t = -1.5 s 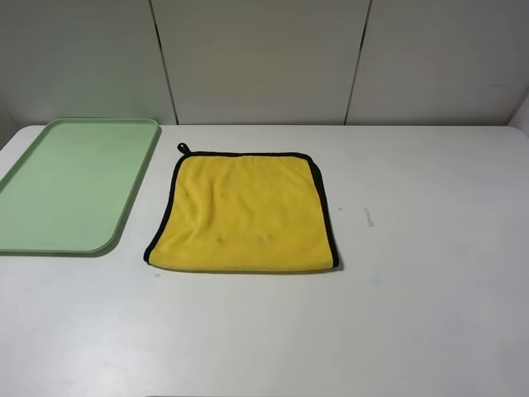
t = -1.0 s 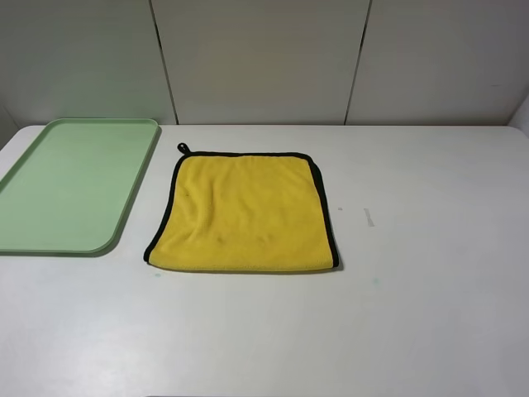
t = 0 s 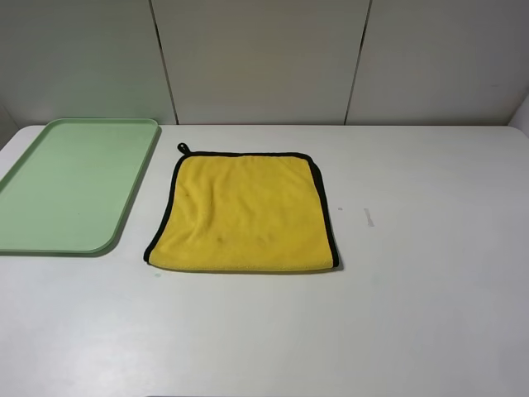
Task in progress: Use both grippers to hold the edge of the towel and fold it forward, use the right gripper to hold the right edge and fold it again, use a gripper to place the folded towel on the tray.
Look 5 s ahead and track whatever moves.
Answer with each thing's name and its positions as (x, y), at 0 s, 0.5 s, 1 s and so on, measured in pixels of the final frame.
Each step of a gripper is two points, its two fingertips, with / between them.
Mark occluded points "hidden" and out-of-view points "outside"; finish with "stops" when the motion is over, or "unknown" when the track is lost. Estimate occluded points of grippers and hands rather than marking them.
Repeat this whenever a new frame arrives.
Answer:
left gripper: outside outside outside outside outside (145, 275)/(152, 175) (152, 292)/(176, 214) (151, 274)/(170, 205) (155, 271)/(180, 208) stops
right gripper: outside outside outside outside outside (341, 267)/(345, 194) (325, 248)/(331, 177) (317, 240)/(325, 171) (315, 237)/(323, 169) (316, 261)/(321, 199) (318, 272)/(322, 215)

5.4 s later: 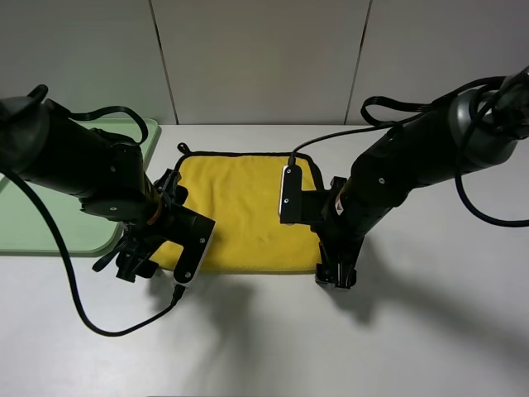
yellow towel with black trim: (245, 213) (245, 213) (246, 215) (248, 215) (250, 197) (254, 203) (250, 205) (245, 204) (241, 203) stops
left gripper: (155, 270)/(181, 208) (156, 266)/(179, 213) (162, 249)/(166, 241) (163, 246)/(166, 239) (154, 198)/(156, 191) (154, 195)/(156, 188) (157, 193)/(159, 186) (161, 189)/(162, 183) (163, 190)/(164, 177) (163, 198)/(167, 167) (164, 207)/(169, 157)
right gripper: (317, 278)/(322, 222) (315, 275)/(322, 226) (322, 258)/(322, 251) (328, 254)/(329, 247) (337, 227)/(339, 221) (346, 215)/(348, 209) (342, 202)/(343, 196) (332, 187)/(333, 181) (325, 182)/(327, 170) (322, 191)/(327, 163) (318, 199)/(327, 155)

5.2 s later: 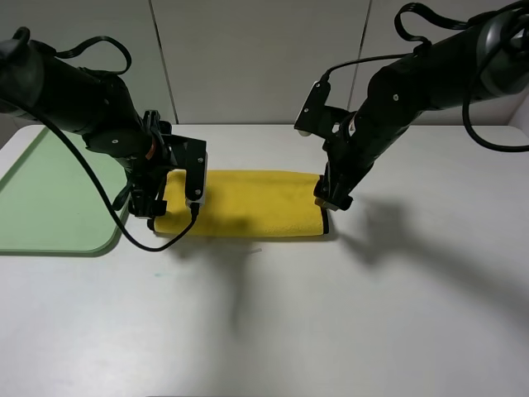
left gripper: (164, 210)/(169, 153) (164, 210)/(170, 153) (167, 209)/(172, 152) (169, 208)/(174, 151) (170, 208)/(174, 151) (171, 207)/(175, 150) (174, 207)/(178, 149) (196, 194)/(170, 155) (213, 185)/(160, 166) (210, 193)/(153, 182) (210, 203)/(155, 194)
right gripper: (317, 203)/(327, 152) (352, 170)/(369, 125) (427, 158)/(450, 122) (501, 170)/(527, 136) outside outside outside outside outside outside outside

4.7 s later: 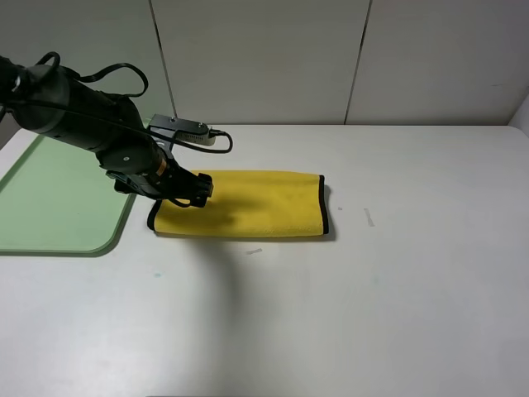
yellow towel with black trim: (240, 203) (246, 202) (235, 202) (224, 201) (213, 189) (228, 195) (244, 202) (250, 203) stops
left gripper: (207, 199)/(150, 189) (212, 205)/(159, 198) (191, 202)/(162, 197) (171, 198)/(164, 195) (171, 154)/(164, 151) (216, 177)/(210, 174) (262, 204)/(243, 192) (279, 200)/(227, 168) (264, 162)/(197, 131) (251, 162)/(181, 132) (245, 195)/(183, 168)

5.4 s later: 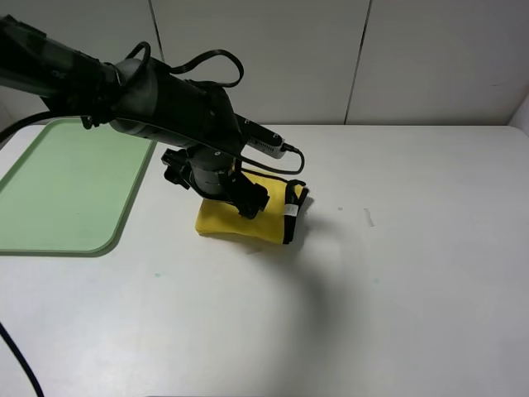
yellow towel with black trim: (250, 204) (254, 205) (275, 197) (286, 195) (263, 193) (197, 185) (144, 176) (106, 173) (91, 173) (87, 174) (87, 175)
left gripper: (251, 215)/(195, 189) (254, 220)/(203, 197) (272, 214)/(236, 201) (272, 208)/(264, 204) (248, 203)/(240, 200) (183, 189)/(175, 186) (130, 178)/(121, 176) (93, 176)/(85, 174) (89, 176)/(62, 170) (100, 178)/(46, 164) (94, 166)/(28, 147)

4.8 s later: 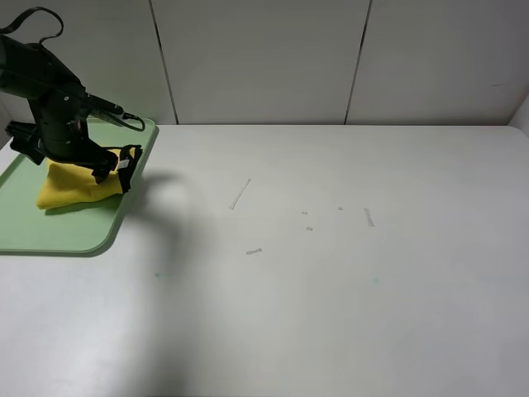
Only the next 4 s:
left gripper: (101, 180)/(40, 162) (86, 151)/(16, 131) (85, 124)/(0, 106) (49, 145)/(0, 138) (18, 197)/(0, 199) outside outside outside outside

